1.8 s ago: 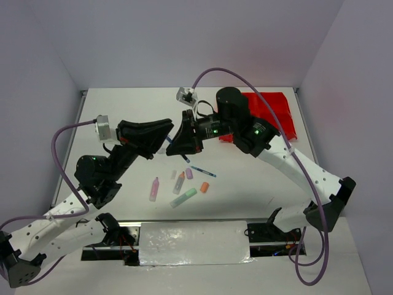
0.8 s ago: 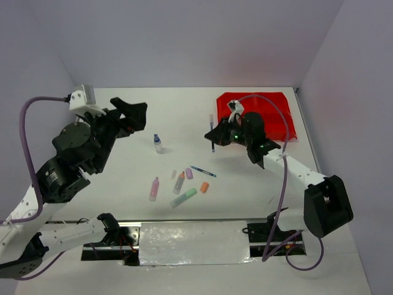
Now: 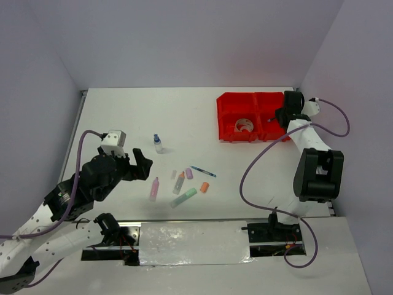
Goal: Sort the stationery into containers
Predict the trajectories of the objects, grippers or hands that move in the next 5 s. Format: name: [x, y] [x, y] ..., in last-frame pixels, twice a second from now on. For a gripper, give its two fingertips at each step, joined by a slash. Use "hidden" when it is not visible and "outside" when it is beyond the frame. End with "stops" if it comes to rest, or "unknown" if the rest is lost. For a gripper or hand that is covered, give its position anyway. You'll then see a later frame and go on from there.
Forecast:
blue pen: [279, 117] [276, 122] [275, 129] stops
blue pen: [203, 171] [203, 171] [203, 171] [203, 171] [203, 171] [203, 171] [205, 168] [214, 158] [222, 149] [219, 151] [218, 151]
robot's left gripper: [129, 158]/[151, 161] [129, 158]/[151, 161] [129, 159]/[151, 161] [127, 160]/[150, 162] [125, 162]/[148, 163] [129, 163]/[152, 164] [130, 163]/[153, 165] [160, 163]/[178, 166] [165, 163]/[177, 166] [166, 169]/[177, 171] [168, 171]/[175, 172]
robot's right gripper: [280, 115]/[281, 116] [278, 119]/[279, 121] [275, 108]/[279, 118] [204, 133]/[216, 129] [199, 172]/[207, 164] [203, 174]/[207, 170] [206, 168]/[206, 168] [215, 141]/[215, 141] [221, 150]/[221, 150] [218, 152]/[218, 152] [218, 153]/[218, 153]

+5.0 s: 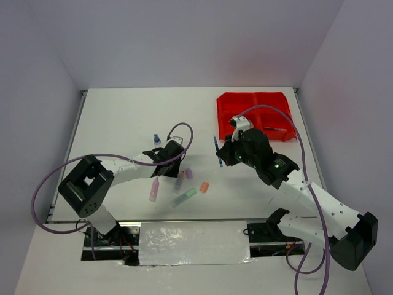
blue pen: [218, 151] [216, 152] [213, 154] [199, 164] [187, 166] [186, 165] [185, 164] [184, 162] [184, 161] [184, 159] [183, 156]
robot's left gripper: [167, 171]/[175, 172] [169, 172]/[172, 173] [168, 171]/[171, 172] [176, 137]/[178, 137] [179, 134]/[181, 134] [179, 135]/[181, 135] [179, 135]/[181, 135] [180, 136]/[182, 137] [180, 137]/[182, 138] [180, 137]/[181, 138] [177, 136]/[179, 137]
robot's right gripper: [218, 153]/[218, 153] [216, 154]/[216, 154] [213, 156]/[213, 156] [198, 166]/[198, 166] [186, 169]/[186, 169] [184, 166]/[184, 166] [184, 166]/[184, 166] [184, 164]/[184, 164] [184, 163]/[184, 163] [184, 162]/[184, 162] [182, 158]/[182, 158]

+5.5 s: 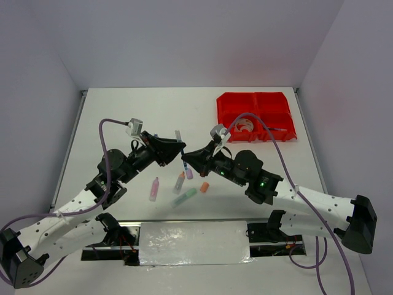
blue pen: [182, 153] [183, 154] [184, 158] [185, 161] [185, 162] [186, 164] [186, 166] [187, 169] [186, 164] [183, 154] [181, 153]
clear pen cap: [178, 136] [178, 137] [180, 141] [182, 146] [182, 148] [182, 149] hidden hidden hidden hidden hidden
robot's left gripper: [181, 141]/[184, 143] [186, 146]/[186, 146] [188, 154]/[189, 154] [187, 151]/[190, 158] [184, 144]/[192, 161] [179, 138]/[189, 158] [188, 142]/[192, 158] [191, 152]/[191, 157] [191, 147]/[192, 151] [187, 133]/[188, 136] [178, 131]/[179, 133]
robot's right gripper: [183, 155]/[183, 155] [179, 157]/[182, 153] [174, 164]/[175, 163] [174, 165]/[175, 163] [175, 164]/[176, 162] [175, 169]/[175, 168] [176, 178]/[176, 176] [177, 178]/[177, 176] [176, 172]/[177, 170] [176, 159]/[176, 157] [172, 159]/[173, 158]

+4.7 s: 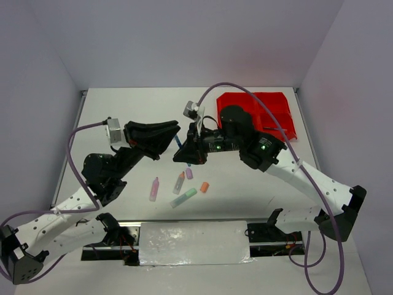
blue pen: [182, 150] [182, 155] [185, 162] [186, 166] [185, 169] [187, 162] [192, 152] [196, 143] [244, 124] [278, 115] [276, 120]
clear pen cap: hidden hidden [180, 148] [181, 152] hidden hidden hidden [196, 124] [239, 120] [270, 119] [268, 122]
robot's left gripper: [183, 130]/[184, 133] [177, 133]/[178, 135] [178, 140]/[188, 157] [177, 147]/[181, 164] [187, 152]/[187, 154] [184, 146]/[185, 148] [180, 141]/[181, 143] [152, 122]/[173, 125] [128, 139]/[152, 139] [120, 159]/[144, 161] [120, 161]/[143, 163]
robot's right gripper: [173, 156]/[173, 154] [172, 165]/[172, 163] [175, 171]/[175, 169] [176, 176]/[175, 174] [175, 179]/[174, 177] [173, 168]/[173, 167] [175, 170]/[175, 168] [177, 161]/[177, 160] [257, 113]/[258, 114] [273, 115]/[273, 117] [272, 119]/[273, 121]

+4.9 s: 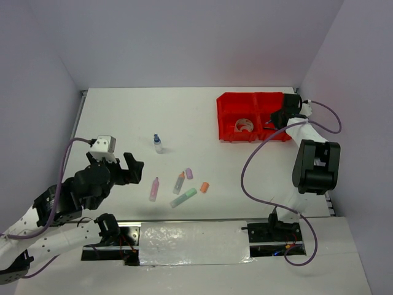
robot's left gripper: [119, 160]/[143, 162] [120, 161]/[143, 164] [117, 162]/[141, 163] [113, 160]/[138, 157] [127, 172]/[150, 171] [136, 181]/[157, 180] [140, 185]/[158, 184] [144, 193]/[158, 193] [150, 192]/[156, 192] [153, 193]/[158, 193] [154, 184]/[159, 184]
robot's right gripper: [272, 119]/[273, 120] [269, 116]/[273, 123] [243, 95]/[256, 103] [198, 161]/[218, 159] [204, 168]/[225, 168] [205, 161]/[226, 163] [203, 167]/[223, 168] [202, 169]/[222, 169] [203, 169]/[222, 170] [203, 169]/[222, 169] [202, 173]/[219, 173]

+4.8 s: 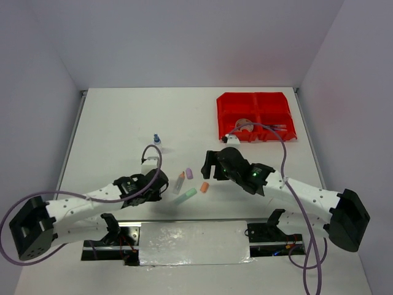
robot's left gripper: [153, 193]/[158, 193] [152, 177]/[158, 178] [138, 169]/[144, 170] [142, 171]/[147, 173] stops
robot's right gripper: [202, 170]/[220, 170] [201, 172]/[215, 172] [190, 166]/[199, 164] [186, 171]/[195, 169] [190, 175]/[196, 174] [187, 176]/[196, 174] [188, 176]/[198, 174] [189, 177]/[196, 174] [192, 173]/[196, 171] [197, 159]/[202, 159] [201, 163]/[204, 160]

